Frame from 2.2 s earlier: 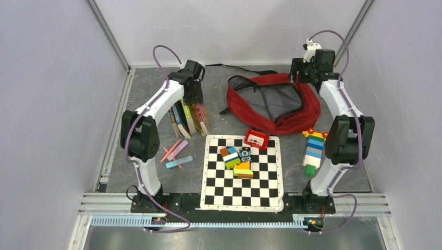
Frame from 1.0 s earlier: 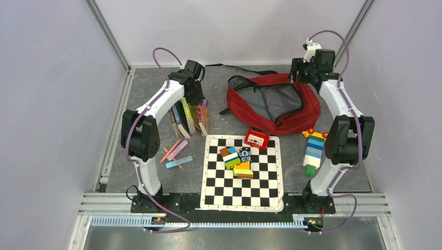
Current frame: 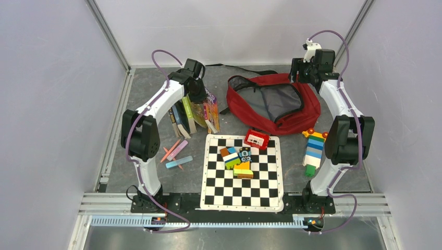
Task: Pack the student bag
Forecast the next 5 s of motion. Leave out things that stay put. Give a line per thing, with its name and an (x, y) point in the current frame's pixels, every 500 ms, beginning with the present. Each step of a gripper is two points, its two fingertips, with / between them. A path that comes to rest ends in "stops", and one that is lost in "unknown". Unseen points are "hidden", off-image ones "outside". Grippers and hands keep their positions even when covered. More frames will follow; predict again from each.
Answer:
purple and orange Roald Dahl book: (211, 112) (214, 105) (218, 95) (233, 79) (256, 79) (258, 90) (269, 93) (275, 93) (277, 94) (278, 98) (278, 101)
red backpack with grey lining: (274, 104) (274, 104) (274, 104) (274, 104) (275, 103) (285, 98) (286, 96) (283, 96) stops
robot's left gripper: (205, 102)/(207, 102) (207, 101)/(209, 100) (211, 89)/(213, 89) (226, 74)/(228, 73) (247, 72)/(249, 71) (248, 88)/(249, 86) (261, 90)/(262, 89) (269, 90)/(270, 88) (276, 89)/(277, 87) (281, 100)/(282, 98) (273, 108)/(282, 104)
robot's right gripper: (289, 77)/(302, 76) (289, 77)/(302, 76) (289, 84)/(304, 83) (293, 98)/(303, 98) (302, 92)/(302, 92) (310, 69)/(310, 69) (292, 62)/(292, 62) (275, 62)/(275, 62) (273, 64)/(273, 64) stops

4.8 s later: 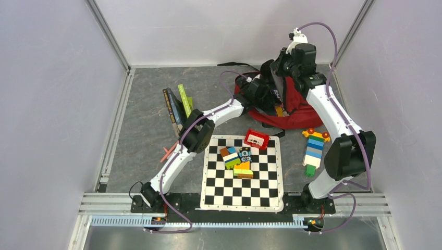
robot's left gripper: (276, 106)/(281, 103) (264, 102)/(279, 98) (239, 84)/(257, 84) (191, 88)/(210, 84) (180, 94)/(197, 90) (182, 98)/(196, 95) (181, 101)/(195, 98) (182, 104)/(193, 102) (184, 105)/(192, 104) (188, 105)/(192, 104) (191, 105)/(195, 104)
robot's right gripper: (271, 65)/(271, 65) (275, 67)/(275, 67) (281, 72)/(281, 72) (298, 78)/(298, 78) stops

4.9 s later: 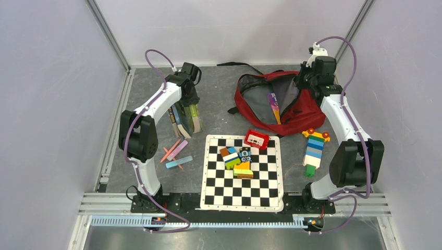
green Treehouse book: (194, 113) (203, 107) (241, 79) (266, 80) (275, 91) (276, 102) (278, 96) (279, 95) (280, 101) stops
robot's left gripper: (190, 105)/(195, 104) (195, 102)/(199, 101) (231, 73)/(235, 71) (260, 77)/(263, 75) (267, 92)/(269, 89) (267, 105)/(270, 102) (272, 97)/(274, 94) (275, 96)/(278, 94) (277, 106)/(281, 102) (269, 111)/(280, 103) (276, 112)/(281, 108)
robot's right gripper: (295, 79)/(295, 79) (295, 79)/(295, 79) (297, 72)/(297, 72) (301, 64)/(301, 64) (303, 63)/(303, 63) (307, 60)/(307, 60) (305, 63)/(305, 63) (286, 65)/(286, 65) stops

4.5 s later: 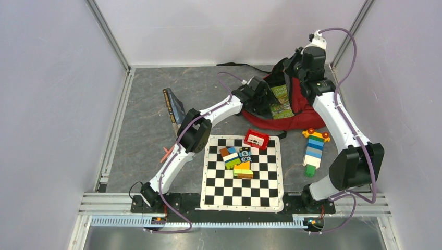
robot's left gripper: (268, 111)/(279, 103) (277, 112)/(283, 108) (275, 113)/(287, 107) (240, 83)/(257, 80) (189, 93)/(208, 88) (169, 99)/(188, 93) (170, 107)/(187, 102) (171, 108)/(187, 103) (174, 110)/(189, 105) (175, 110)/(189, 106) (176, 113)/(188, 110)

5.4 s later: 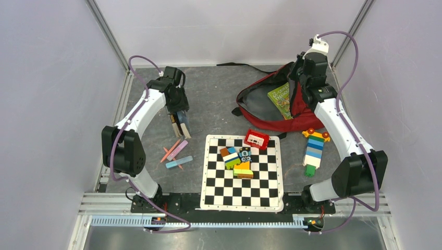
dark blue Nineteen Eighty-Four book: (182, 116) (183, 116) (187, 116) (218, 106) (250, 96) (268, 95) (272, 103) (278, 91) (278, 90) (280, 93) (283, 96)
robot's left gripper: (177, 113)/(186, 110) (180, 112)/(184, 111) (182, 112)/(185, 111) (193, 101)/(196, 100) (240, 88)/(242, 87) (256, 92)/(257, 90) (260, 105)/(262, 103) (272, 87)/(273, 85) (266, 92)/(268, 91) (267, 103)/(269, 102) (276, 103)/(278, 102)
robot's right gripper: (292, 66)/(292, 66) (292, 66)/(292, 66) (292, 66)/(292, 66) (292, 66)/(292, 66) (292, 65)/(292, 65) (296, 60)/(296, 60) (297, 58)/(297, 58) (296, 58)/(296, 58) (296, 59)/(296, 59) (294, 60)/(294, 60) (291, 58)/(291, 58)

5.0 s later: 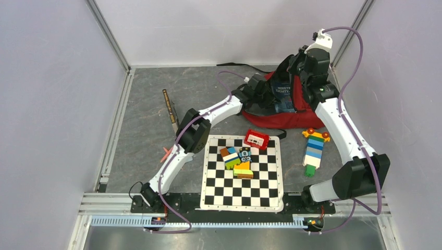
black book with gold trim: (171, 113) (171, 113) (171, 113) (171, 113) (171, 113) (171, 113) (171, 113) (172, 115) (183, 104) (198, 86) (239, 88)
robot's left gripper: (278, 104)/(280, 103) (286, 108)/(290, 105) (272, 110)/(286, 105) (234, 80)/(252, 79) (169, 90)/(188, 86) (162, 105)/(178, 102) (166, 110)/(177, 108) (168, 112)/(172, 111) (170, 110)/(173, 110) (183, 86)/(186, 85) (236, 84)/(237, 83)

